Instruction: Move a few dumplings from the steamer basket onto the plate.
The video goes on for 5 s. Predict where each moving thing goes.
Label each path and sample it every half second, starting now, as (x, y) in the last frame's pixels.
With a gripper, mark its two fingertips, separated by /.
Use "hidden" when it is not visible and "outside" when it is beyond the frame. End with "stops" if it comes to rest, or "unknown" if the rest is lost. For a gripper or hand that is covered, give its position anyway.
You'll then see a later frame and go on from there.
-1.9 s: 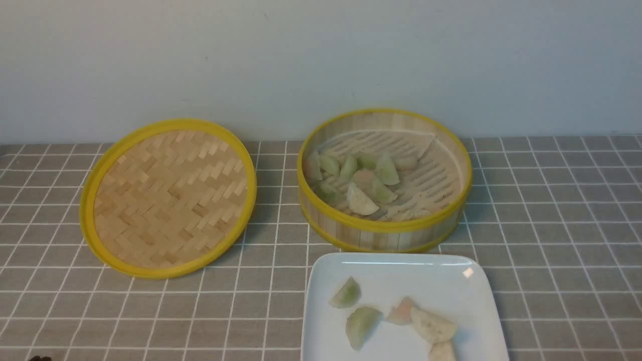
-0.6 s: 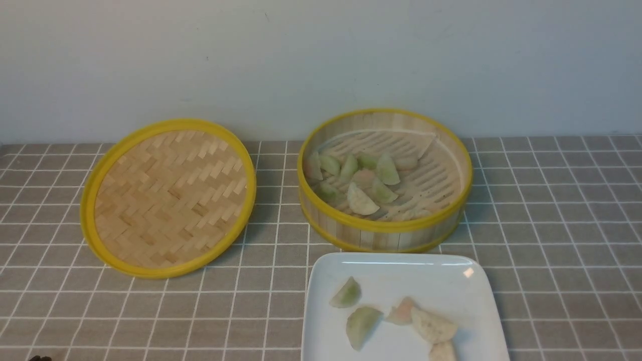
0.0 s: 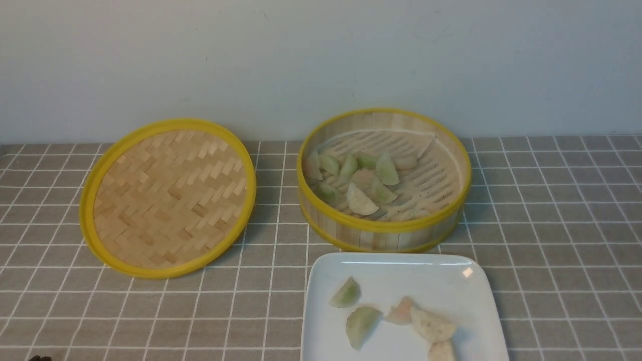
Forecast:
white dumpling: (413, 215) (413, 215) (413, 215) (413, 215) (416, 214) hidden hidden (416, 304) (392, 320) stops
robot's right gripper: outside (628, 176)/(629, 176) (478, 140)/(490, 139) (409, 189)/(439, 181) (401, 218)/(431, 208) (404, 225)/(430, 216) (414, 149)/(445, 141) (397, 322)/(427, 303) (385, 281)/(431, 248) (410, 143)/(445, 136) (404, 158)/(436, 150)

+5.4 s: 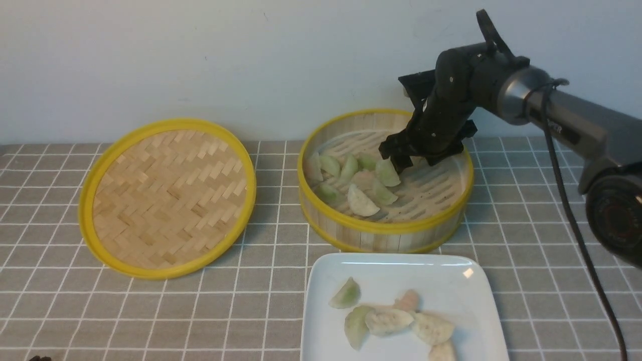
pink dumpling: (411, 161) (412, 154) hidden hidden (425, 355) stops
robot's right gripper: (397, 168)/(428, 161) (399, 163)/(420, 159) (427, 142)/(454, 136) (414, 324)/(441, 311) (398, 314)/(444, 294) outside outside outside outside outside outside

